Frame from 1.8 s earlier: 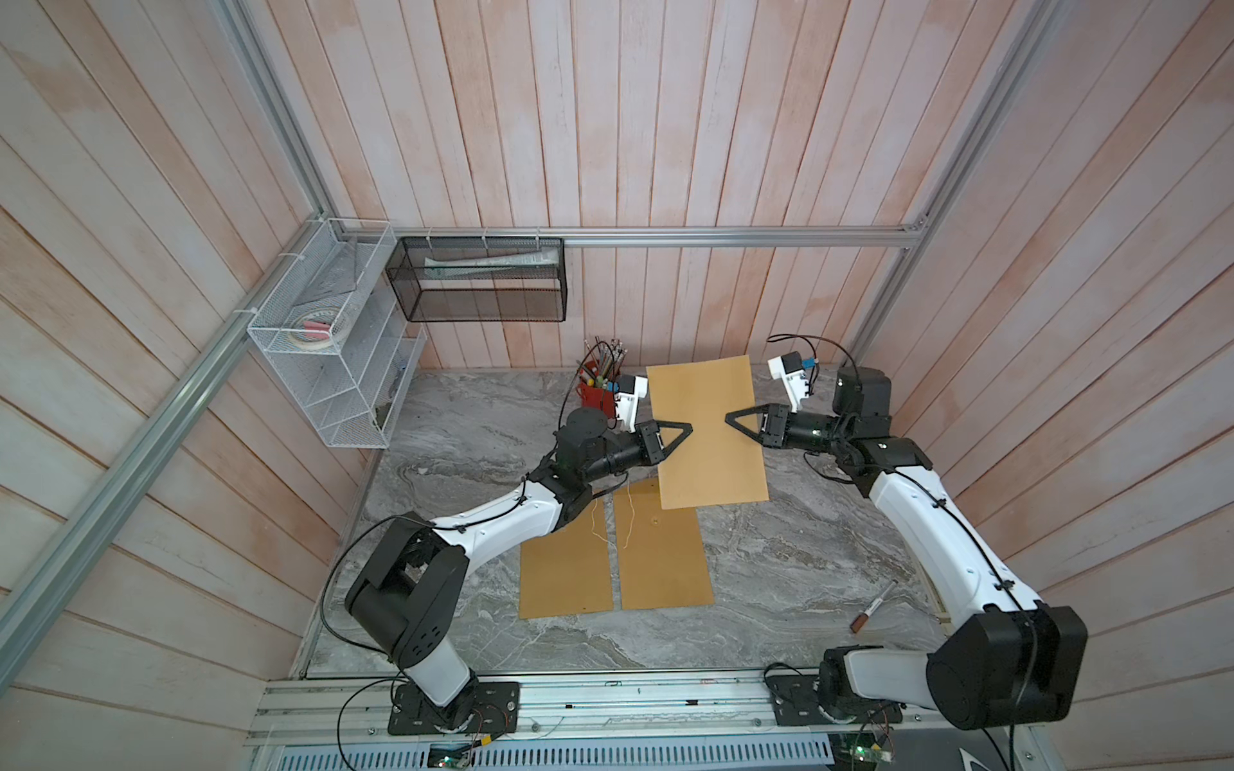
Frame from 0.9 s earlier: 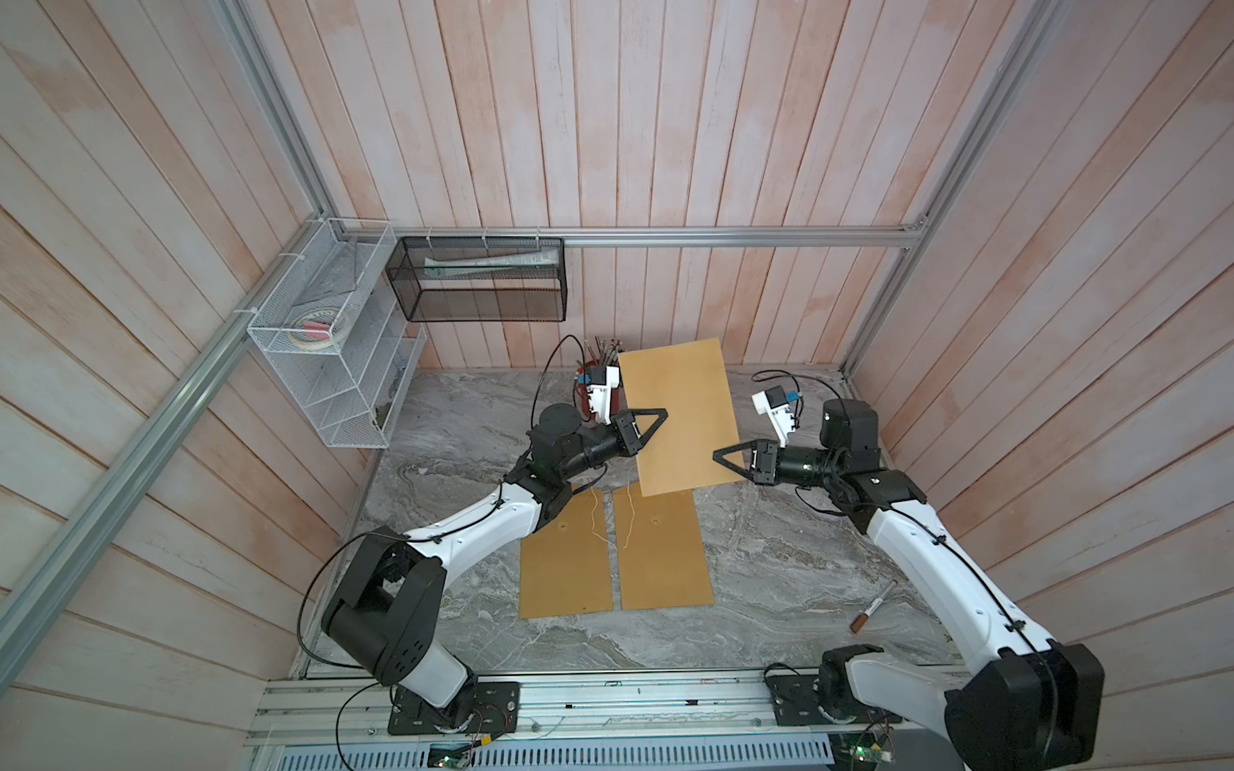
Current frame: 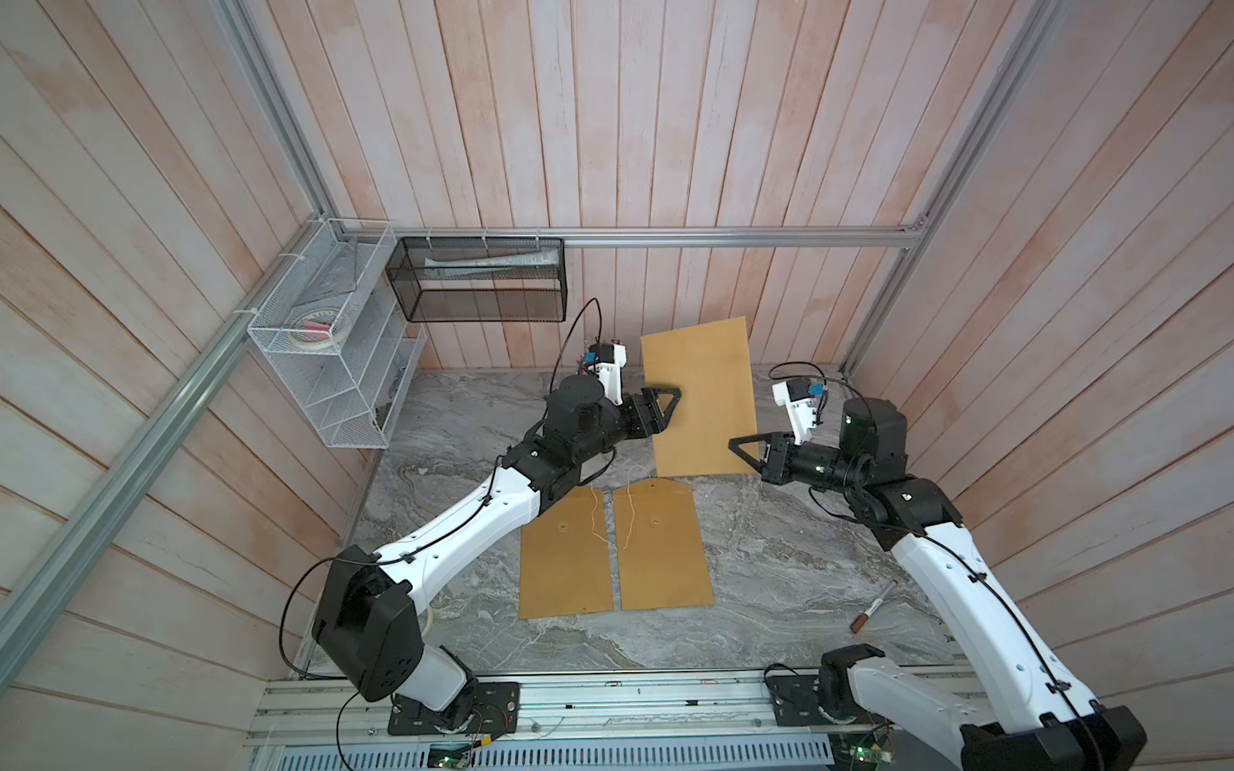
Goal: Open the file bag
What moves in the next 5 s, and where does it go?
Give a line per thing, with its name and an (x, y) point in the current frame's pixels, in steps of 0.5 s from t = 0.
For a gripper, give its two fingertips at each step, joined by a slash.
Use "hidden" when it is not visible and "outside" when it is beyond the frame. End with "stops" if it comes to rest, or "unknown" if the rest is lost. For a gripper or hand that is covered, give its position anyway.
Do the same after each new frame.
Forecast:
robot's left gripper: (650, 398)/(679, 393) (662, 387)/(703, 381) (657, 387)/(705, 382) (700, 357)/(751, 353) (709, 356)/(754, 353) (704, 357)/(736, 355) (707, 357)/(722, 356) (707, 356)/(716, 356) (687, 352)/(711, 351) (677, 352)/(693, 350) (678, 355)/(681, 355)
robot's right gripper: (731, 443)/(732, 443) (739, 439)/(740, 439) (741, 441)/(741, 441) (726, 447)/(726, 447) (709, 444)/(709, 444) (702, 444)/(702, 444) (696, 443)/(697, 443) (693, 440)/(694, 440) (690, 439)/(691, 439) stops

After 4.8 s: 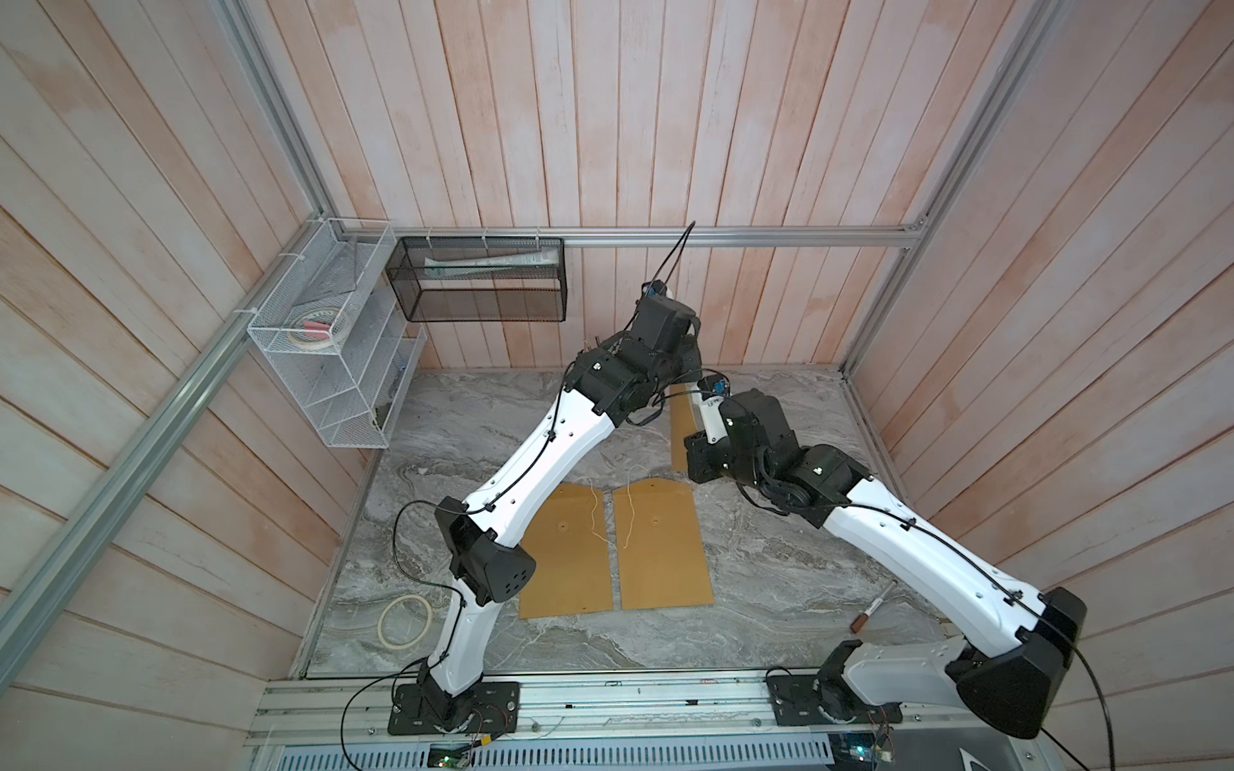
brown paper file bag: (684, 403) (688, 403) (673, 410) (672, 426) (684, 436) (688, 440) (688, 441) (688, 439) (687, 436) (671, 424) (671, 426)
robot's left gripper: (681, 353)/(687, 352) (677, 351)/(678, 351) (644, 354)/(645, 354) (643, 390)/(643, 390) (654, 394)/(654, 394) (654, 392)/(654, 392) (664, 400)/(668, 401) (672, 402)/(675, 403) (674, 403)/(674, 403) (654, 391)/(654, 391) (662, 399)/(662, 399)
robot's right gripper: (685, 441)/(686, 441) (668, 446)/(685, 441) (704, 430)/(721, 427) (732, 407)/(745, 408) (727, 410)/(735, 410) (727, 407)/(728, 407) (726, 408)/(726, 407) (725, 405)/(725, 405) (724, 403)/(724, 403) (741, 403)/(748, 402) (697, 410)/(703, 410)

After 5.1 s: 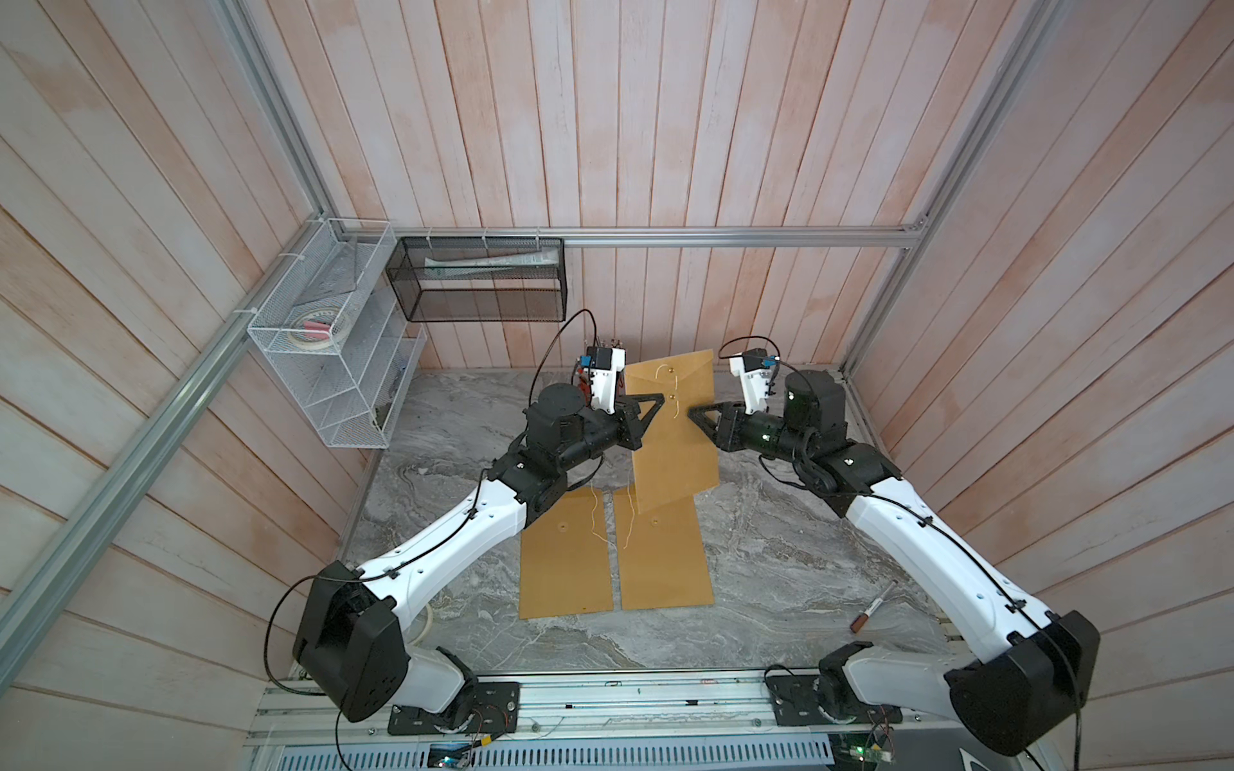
robot's right gripper: (690, 411)/(696, 411) (681, 405)/(688, 404) (670, 407)/(677, 408) (668, 407)/(670, 407) (669, 406)/(669, 406) (677, 398)/(677, 398) (675, 389)/(675, 389) (660, 390)/(660, 390) (663, 400)/(663, 400) (663, 407)/(663, 407) (669, 411)/(669, 411)

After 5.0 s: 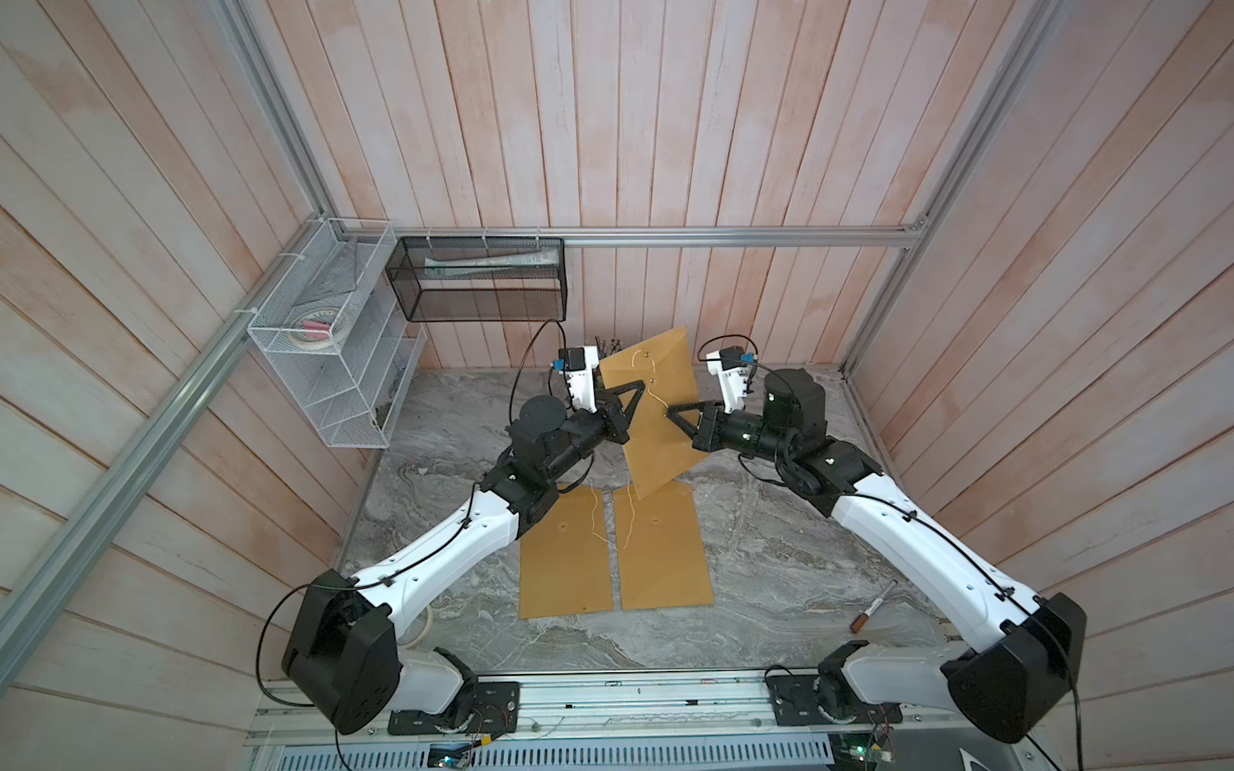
robot's left gripper: (642, 384)/(642, 385) (639, 389)/(639, 389) (644, 394)/(644, 394) (653, 401)/(653, 401) stops
robot's right gripper: (669, 411)/(669, 411) (692, 402)/(693, 402) (692, 383)/(693, 383) (663, 379)/(663, 379) (641, 381)/(641, 381) (634, 375)/(634, 375) (667, 372)/(675, 369) (681, 407)/(693, 403) (678, 416)/(691, 412) (677, 417)/(681, 415) (681, 407)/(681, 407)

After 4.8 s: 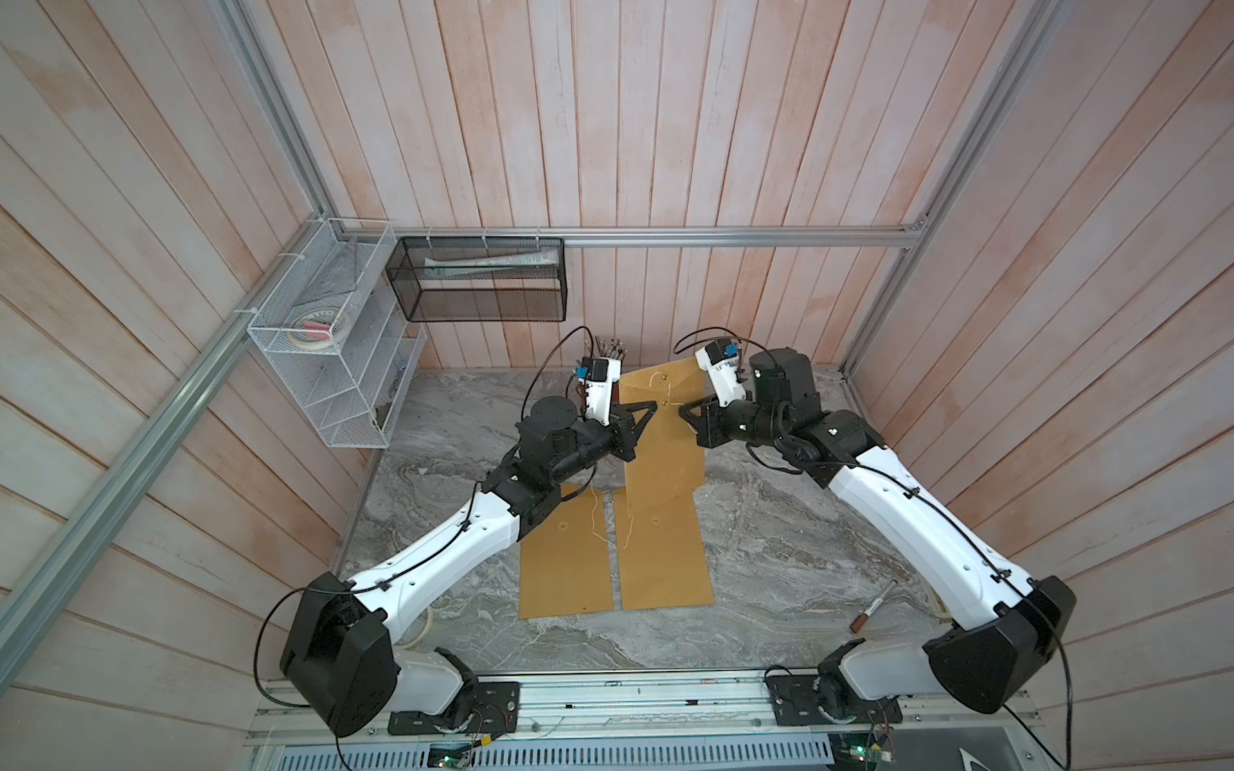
robot's left gripper: (655, 406)/(655, 406) (656, 405)/(656, 405) (657, 404)/(657, 404) (652, 397)/(652, 397) (638, 390)/(638, 390) (632, 386)/(632, 386) (640, 395)/(641, 395) (647, 402)/(647, 402) (649, 401)/(649, 402) (646, 399)/(647, 399) (638, 394)/(639, 394)
robot's right gripper: (681, 411)/(681, 411) (677, 397)/(677, 397) (661, 392)/(662, 391) (652, 398)/(652, 398) (654, 418)/(654, 418) (675, 409)/(675, 409) (693, 385)/(693, 385) (677, 375)/(678, 375) (630, 383)/(630, 383) (614, 391)/(614, 391) (635, 397)/(636, 397)

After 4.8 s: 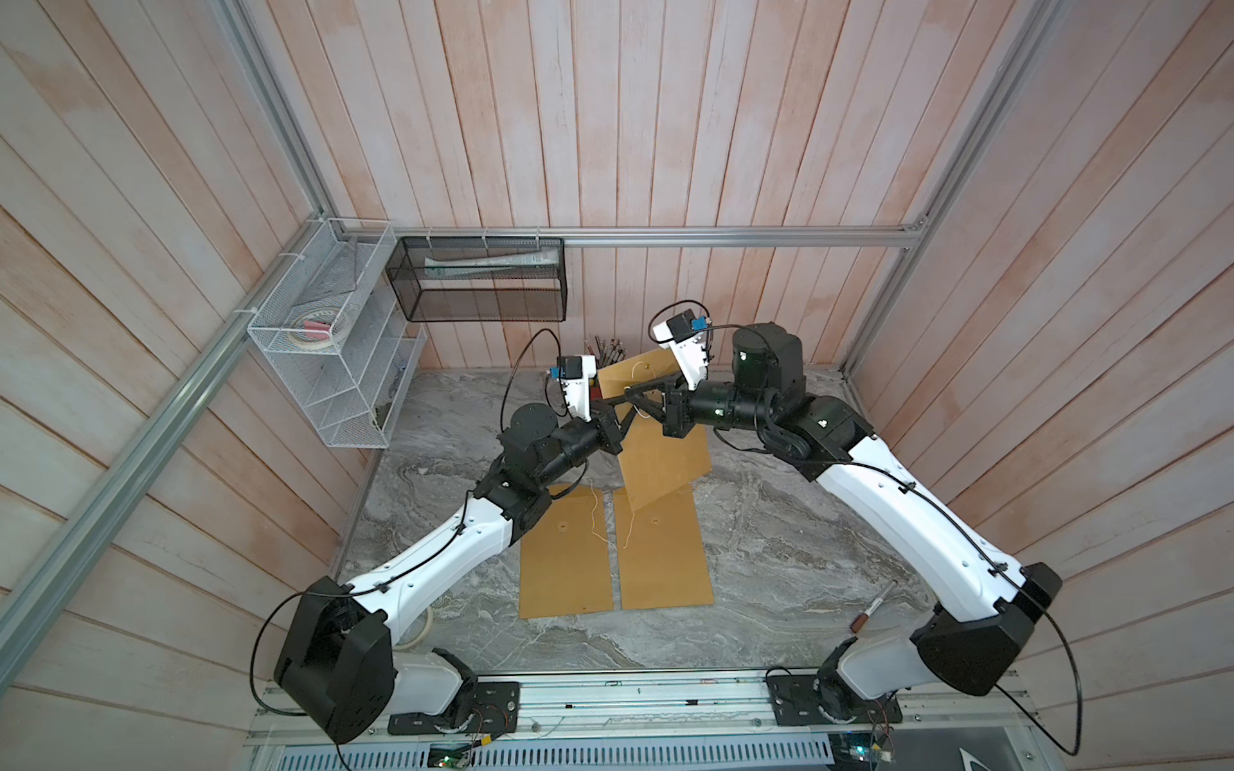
brown paper file bag: (654, 424) (647, 417) (641, 410) (638, 402) (641, 405) (645, 422) (643, 431) (655, 434) (668, 441) (678, 456) (684, 456)
robot's left gripper: (641, 396)/(641, 396) (636, 392)/(636, 392) (630, 386)/(630, 386) (622, 375)/(622, 375) (623, 380)/(623, 380) (634, 401)/(634, 401) (631, 402)/(631, 403) (647, 404)/(647, 405) (656, 413)/(657, 413) (671, 430)/(671, 430) (673, 433)/(673, 433)
robot's right gripper: (625, 394)/(625, 394) (638, 416)/(638, 416) (659, 433)/(660, 433) (676, 424)/(676, 424) (698, 409)/(699, 409) (718, 389)/(727, 387) (742, 385)/(759, 382) (719, 396)/(732, 393) (708, 395)/(720, 390) (705, 389)/(712, 382) (705, 388)/(706, 387)

